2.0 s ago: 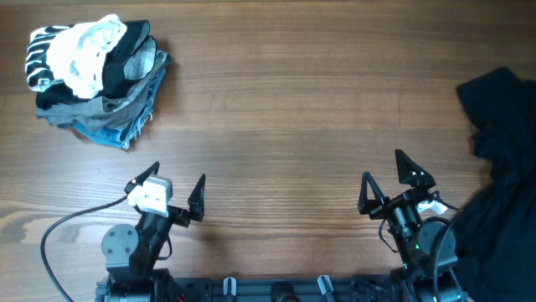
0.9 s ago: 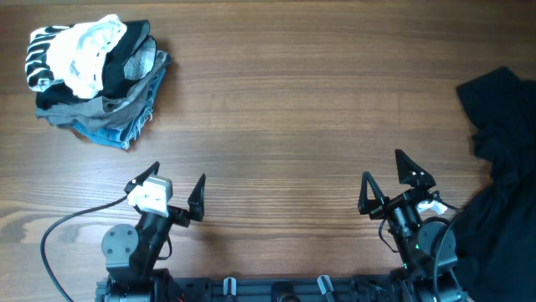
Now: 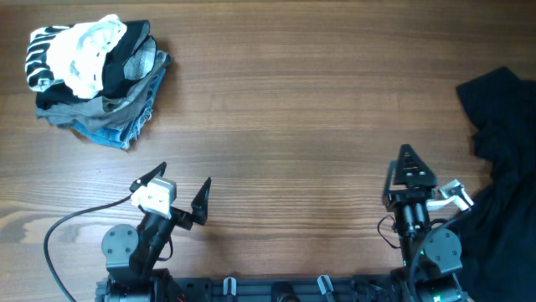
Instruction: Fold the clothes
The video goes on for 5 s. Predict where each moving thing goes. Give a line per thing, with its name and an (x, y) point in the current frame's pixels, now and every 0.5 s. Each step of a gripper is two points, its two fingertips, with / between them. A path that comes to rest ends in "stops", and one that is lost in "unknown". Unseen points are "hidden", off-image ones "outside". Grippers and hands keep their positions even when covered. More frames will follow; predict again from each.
black t-shirt: (505, 186) (505, 186) (505, 186) (505, 186) (429, 153) (381, 133) (377, 133) (383, 124) (398, 113) (405, 109) (405, 109)
robot's left gripper: (166, 164)/(207, 178) (166, 158)/(210, 183) (169, 136)/(207, 139) (171, 142)/(208, 145) (170, 141)/(208, 144) (148, 109)/(193, 116) (195, 111)/(235, 119) (195, 111)/(235, 120) (194, 110)/(234, 118) (267, 143)/(296, 154) (306, 146)/(328, 161)
robot's right gripper: (404, 146)/(392, 162) (349, 170)/(387, 141) (397, 71)/(430, 86) (474, 101)/(502, 126) (387, 64)/(387, 64) (297, 94)/(333, 97) (493, 115)/(510, 148) (498, 134)/(499, 134) outside (456, 49)/(474, 84) (440, 74)/(466, 105)

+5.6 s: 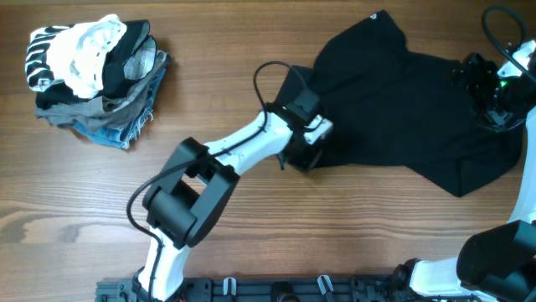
black t-shirt: (405, 109) (387, 112) (369, 116) (370, 117) (371, 119) (354, 124) (327, 124) (305, 124) stops
robot's left gripper: (310, 163)/(311, 163) (237, 146)/(237, 146) (237, 145)/(238, 146) (238, 144)/(238, 144) (253, 179)/(257, 180) (291, 93)/(293, 93) (210, 119)/(210, 119) (201, 124)/(209, 123) (217, 168)/(228, 168) (229, 211)/(238, 210) (220, 222)/(237, 214)
robot's right gripper: (443, 75)/(470, 106) (421, 126)/(449, 153) (382, 175)/(410, 190) (420, 190)/(420, 190) (502, 186)/(505, 190) (470, 109)/(490, 140) (437, 100)/(464, 126) (401, 171)/(431, 196) (420, 177)/(421, 178) stops

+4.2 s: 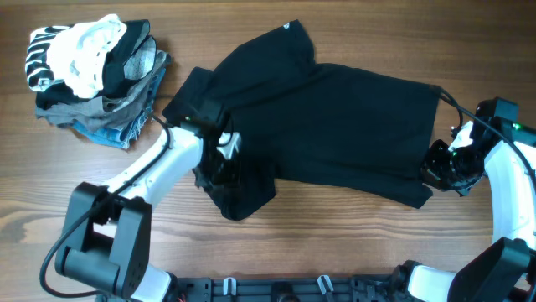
black t-shirt: (302, 122) (302, 122) (301, 124) (298, 126) (297, 132) (289, 133) stops
robot's left gripper: (230, 189)/(246, 188) (215, 201)/(234, 196) (227, 212)/(237, 207) (213, 208)/(213, 208) (202, 208)/(202, 208) (181, 204)/(181, 204) (188, 156)/(189, 156) (184, 115)/(212, 111) (223, 51)/(254, 57) (257, 82)/(257, 82) (211, 53)/(243, 63)
robot's right gripper: (420, 177)/(421, 178) (420, 176)/(421, 177) (420, 174)/(422, 175) (402, 180)/(423, 198) (385, 193)/(386, 194) (415, 178)/(415, 178) (425, 156)/(426, 156) (415, 119)/(429, 132) (390, 90)/(410, 100) (389, 98)/(409, 109) (388, 99)/(409, 110)

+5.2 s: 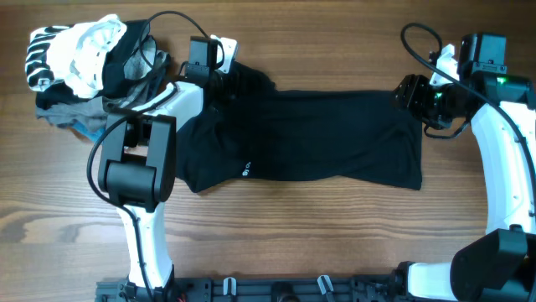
robot's left gripper: (222, 73)/(246, 79) (237, 52)/(237, 52) (225, 59)/(225, 59) (221, 55)/(221, 55) (206, 103)/(206, 103) (210, 145)/(233, 149) (209, 140)/(236, 145) (180, 147)/(217, 144) (198, 148)/(231, 143) (209, 144)/(241, 141) (199, 154)/(234, 152)
robot's right gripper: (388, 99)/(409, 110) (399, 85)/(422, 96) (397, 100)/(419, 108) (404, 87)/(404, 87) (418, 79)/(421, 80) (414, 83)/(441, 95) (384, 101)/(385, 102) (338, 100)/(340, 100) (332, 116)/(357, 119) (301, 152)/(327, 148) (309, 147)/(310, 147)

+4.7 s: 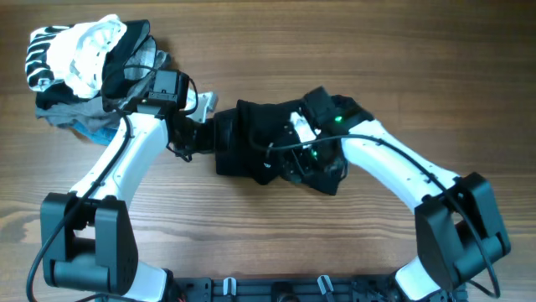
black t-shirt: (290, 140) (284, 136) (271, 139) (258, 144) (250, 140) (249, 130) (246, 131) (250, 130) (275, 117) (272, 118) (268, 120)
robot's left gripper: (206, 147)/(239, 144) (199, 152)/(234, 150) (200, 142)/(235, 140) (250, 141)/(275, 134) (217, 127)/(220, 126) (255, 117)/(278, 122) (188, 131)/(225, 126) (216, 149)/(216, 149) (186, 136)/(213, 130) (262, 154)/(274, 154) (194, 123)/(194, 123)
robot's right gripper: (286, 175)/(318, 164) (295, 99)/(296, 99) (324, 100)/(335, 102) (322, 125)/(329, 126) (304, 121)/(312, 121) (312, 129)/(323, 132) (267, 100)/(291, 96) (281, 102)/(281, 102) (389, 72)/(424, 87) (381, 89)/(414, 106) (374, 105)/(399, 116)

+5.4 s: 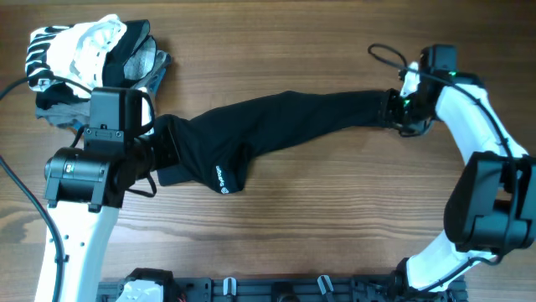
black t-shirt: (263, 132) (260, 130) (266, 133) (262, 140) (264, 143) (293, 131) (267, 151) (281, 158) (288, 150) (324, 109) (321, 114)
robot's left gripper: (169, 143)/(169, 143) (233, 190)/(256, 194) (216, 203)/(216, 203) (170, 180)/(170, 180) (170, 179)/(170, 179) (115, 104)/(115, 104) (45, 27)/(46, 27) (174, 18)/(214, 22) (177, 75)/(217, 77) (177, 72)/(219, 75) (174, 85)/(218, 87)
robot's right gripper: (377, 119)/(387, 124) (385, 95)/(409, 106) (386, 80)/(412, 89) (364, 125)/(379, 131) (358, 122)/(363, 123) (472, 56)/(472, 56) (509, 55)/(511, 57) (453, 34)/(477, 55) (361, 105)/(385, 112) (443, 3)/(474, 18) (442, 136)/(465, 168)

